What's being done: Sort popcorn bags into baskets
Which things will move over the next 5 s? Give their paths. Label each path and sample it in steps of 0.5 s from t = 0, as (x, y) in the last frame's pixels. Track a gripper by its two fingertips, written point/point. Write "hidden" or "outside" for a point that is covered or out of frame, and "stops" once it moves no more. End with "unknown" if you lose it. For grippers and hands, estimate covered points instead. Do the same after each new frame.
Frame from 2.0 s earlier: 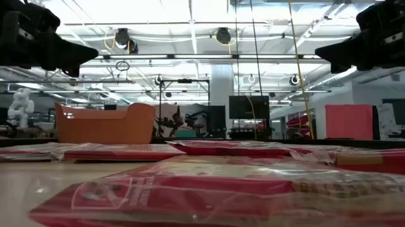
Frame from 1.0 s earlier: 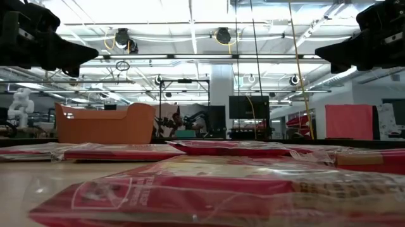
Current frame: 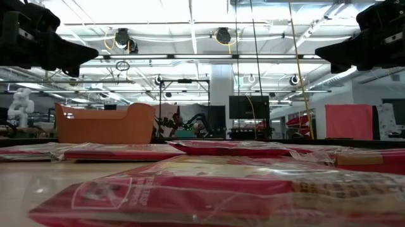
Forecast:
robot's left gripper: (98, 54)/(96, 53) (98, 54)/(96, 53) (98, 54)/(96, 53) (98, 54)/(96, 53) (98, 54)/(96, 53) (98, 54)/(96, 53) (98, 54)/(96, 53) (96, 47)/(94, 45) (93, 17)/(92, 15) (88, 12)/(87, 10) (67, 47)/(65, 45)

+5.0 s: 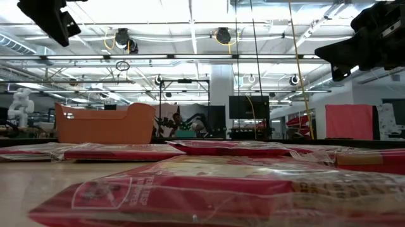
red popcorn bag: (56, 150) (56, 150) (56, 150) (56, 150) (56, 150) (56, 150) (56, 150) (60, 150) (64, 149) (80, 149) (104, 135)
robot's left gripper: (67, 47)/(65, 45) (63, 54)/(61, 53) (59, 50)/(57, 48) (12, 59)/(8, 56) outside outside outside (1, 135)/(2, 137) outside (13, 162)/(13, 163) (67, 118)/(66, 118)
robot's right gripper: (316, 60)/(316, 60) (301, 29)/(301, 29) (281, 20)/(281, 20) (267, 27)/(267, 27) (256, 20)/(256, 20) (253, 17)/(253, 17) (251, 11)/(251, 11) (252, 16)/(252, 16) (254, 27)/(254, 27) (252, 20)/(252, 20) (220, 53)/(220, 53)

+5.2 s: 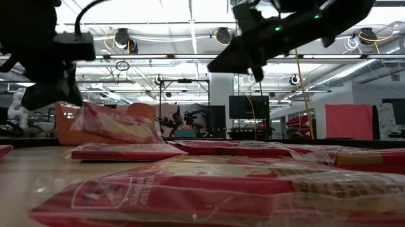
red popcorn bag: (116, 125) (126, 118) (134, 112) (135, 110) (136, 109) (135, 109) (134, 109) (135, 95) (137, 75) (139, 82) (142, 88)
robot's left gripper: (85, 103)/(85, 103) (107, 85)/(107, 85) (114, 80)/(114, 80) (116, 77)/(116, 77) (120, 73)/(120, 73) (124, 73)/(124, 73) (122, 77)/(122, 79) (114, 49)/(120, 52) (109, 34)/(108, 24) (153, 45)/(153, 38) (155, 71)/(156, 66)
robot's right gripper: (207, 70)/(208, 71) (187, 93)/(194, 100) (175, 108)/(182, 116) (172, 106)/(178, 111) (173, 105)/(175, 109) (175, 114)/(175, 116) (175, 111)/(175, 111) (176, 84)/(176, 84) (179, 68)/(179, 68) (178, 69)/(178, 69) (182, 76)/(182, 76)

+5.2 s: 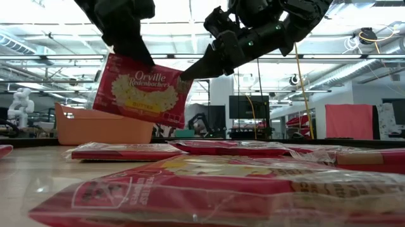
red popcorn bag: (143, 90) (145, 92) (133, 81) (117, 88) (101, 95) (87, 103) (80, 113) hidden hidden hidden hidden
robot's left gripper: (154, 72)/(154, 68) (153, 73)/(153, 73) (140, 63)/(140, 63) (110, 44)/(110, 44) (93, 58)/(94, 58) (89, 86)/(91, 86) (89, 92)/(90, 92) (88, 98)/(91, 98) (92, 102)/(101, 101) (133, 75)/(138, 71) (139, 66)/(142, 60)
robot's right gripper: (182, 76)/(182, 76) (181, 75)/(181, 75) (211, 51)/(216, 55) (251, 59)/(250, 67) (273, 59)/(271, 66) (272, 60)/(270, 67) (264, 62)/(264, 68) (263, 60)/(263, 66) (262, 61)/(263, 67) (257, 77)/(261, 84) (265, 105)/(269, 109)

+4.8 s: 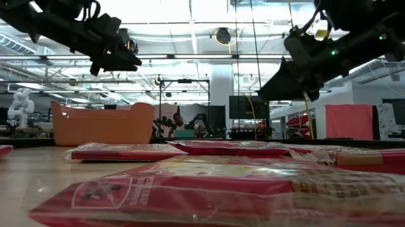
red popcorn bag: (300, 149) (300, 149) (300, 149) (297, 149) (285, 148) (260, 133) (248, 112) (252, 112) (268, 134) (270, 145) (267, 146)
robot's left gripper: (138, 68)/(142, 63) (140, 63)/(143, 57) (146, 67)/(148, 61) (158, 67)/(161, 61) (161, 60)/(164, 53) (161, 61)/(164, 54) (160, 72)/(164, 66) (166, 61)/(167, 53) (163, 73)/(163, 64) (163, 81)/(163, 74) (164, 80)/(165, 74)
robot's right gripper: (259, 95)/(265, 100) (292, 106)/(293, 111) (347, 132)/(347, 131) (344, 159)/(347, 160) (331, 156)/(331, 156) (289, 116)/(289, 116) (274, 80)/(274, 80) (278, 51)/(278, 51) (314, 127)/(314, 127) (330, 132)/(331, 143) (291, 147)/(299, 156)

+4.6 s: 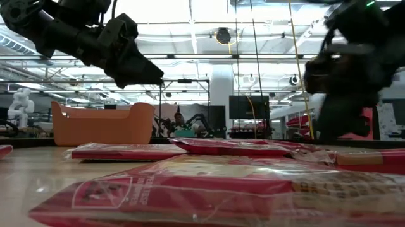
red popcorn bag: (268, 146) (267, 146) (252, 144) (249, 143) (249, 143) (249, 143) (237, 143) (216, 102) (194, 58) (187, 37) (192, 33)
robot's left gripper: (163, 81)/(163, 74) (164, 80)/(165, 73) (164, 81)/(165, 75) (163, 82)/(166, 76) (160, 88)/(163, 83) (161, 85)/(164, 80) (161, 85)/(165, 80) (166, 61)/(164, 54) (167, 51)/(167, 41) (171, 47)/(165, 32) (185, 54)/(168, 28)
robot's right gripper: (312, 129)/(317, 141) (285, 150)/(293, 159) (268, 141)/(268, 142) (252, 124)/(252, 124) (286, 117)/(277, 118) (313, 147)/(296, 138) (280, 149)/(279, 148) (233, 65)/(233, 65) (200, 15)/(200, 15) outside outside

